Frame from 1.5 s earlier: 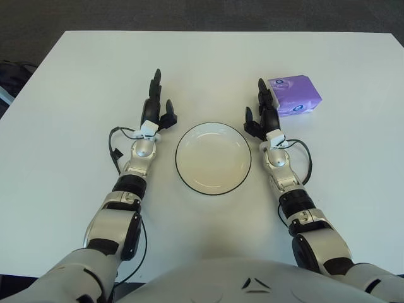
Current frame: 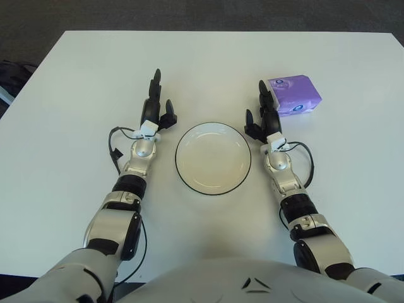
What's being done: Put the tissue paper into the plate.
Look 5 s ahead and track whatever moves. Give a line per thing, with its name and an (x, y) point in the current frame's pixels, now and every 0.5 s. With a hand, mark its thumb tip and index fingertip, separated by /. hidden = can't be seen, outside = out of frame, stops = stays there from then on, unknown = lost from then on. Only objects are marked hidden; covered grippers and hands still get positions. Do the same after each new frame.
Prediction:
right robot hand: (248, 110)/(261, 81) (249, 112)/(262, 82) (249, 114)/(263, 84) (252, 123)/(265, 89) (257, 126)/(270, 87) (269, 109)/(288, 61) (283, 88)/(307, 31) (294, 70)/(318, 10) (298, 55)/(317, 0) (285, 62)/(288, 8) (278, 84)/(270, 38)

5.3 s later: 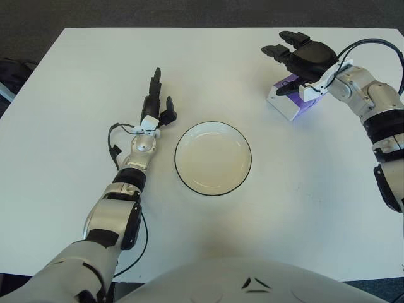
right robot hand: (277, 93)/(262, 49) (281, 110)/(256, 70) (307, 112)/(276, 73) (336, 109)/(296, 69) (355, 99)/(311, 56) (355, 102)/(307, 58) (337, 106)/(297, 62) (321, 109)/(286, 65) (307, 109)/(277, 66) (304, 107)/(275, 65) (303, 110)/(273, 70)

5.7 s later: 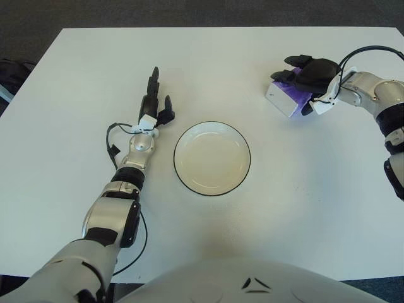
left robot hand: (167, 96)/(156, 67) (166, 96)/(155, 67) (166, 95)/(154, 66) (165, 95)/(153, 66) (164, 95)/(153, 66) (163, 94)/(151, 65) (162, 94)/(149, 65) (160, 94)/(147, 66) (158, 95)/(145, 66) stops
right robot hand: (302, 114)/(271, 76) (300, 117)/(268, 80) (298, 119)/(265, 84) (295, 121)/(263, 88) (288, 123)/(262, 95) (284, 125)/(264, 101) (282, 125)/(266, 105) (280, 125)/(269, 108) (279, 124)/(271, 111) (279, 110)/(277, 89) (281, 86)/(285, 52)

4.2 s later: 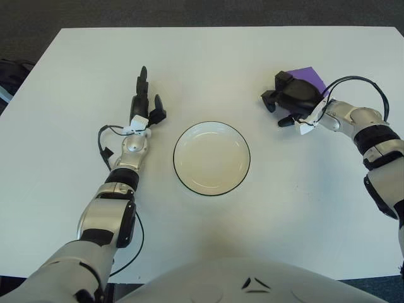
left robot hand: (157, 95)/(144, 66) (157, 95)/(144, 66) (156, 95)/(144, 67) (156, 95)/(143, 67) (156, 95)/(143, 67) (155, 95)/(142, 67) (154, 95)/(141, 68) (152, 95)/(138, 68) stops
right robot hand: (278, 124)/(272, 112) (280, 100)/(280, 74) (281, 76)/(288, 37) (283, 52)/(297, 0) (299, 62)/(300, 7) (319, 80)/(304, 31) (326, 96)/(301, 51) (323, 105)/(297, 62) (321, 115)/(293, 73) (317, 116)/(290, 74) (314, 117)/(287, 76)

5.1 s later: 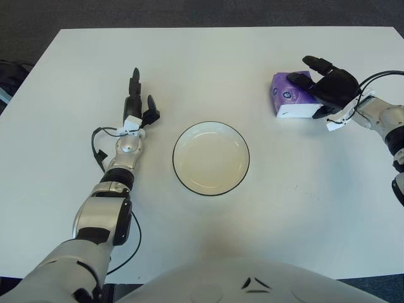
right robot hand: (313, 117)/(287, 76) (310, 119)/(283, 79) (310, 118)/(284, 82) (309, 118)/(286, 85) (310, 119)/(289, 87) (312, 121)/(294, 89) (306, 118)/(295, 88) (300, 115)/(297, 86) (295, 112)/(299, 85) (296, 107)/(305, 82) (294, 108)/(306, 84)

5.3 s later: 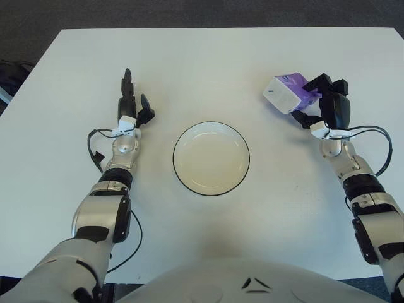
purple tissue pack: (292, 93) (283, 97) (276, 95) (269, 83) (263, 67) (253, 72) (243, 76) (233, 88) (220, 105) (212, 121) (210, 128)
right robot hand: (292, 112)/(303, 88) (286, 115)/(296, 91) (278, 112)/(289, 87) (270, 99)/(280, 73) (265, 85)/(276, 56) (256, 91)/(266, 61) (246, 97)/(255, 66) (238, 108)/(245, 78) (231, 126)/(232, 93) (228, 138)/(224, 107) (226, 143)/(220, 114)

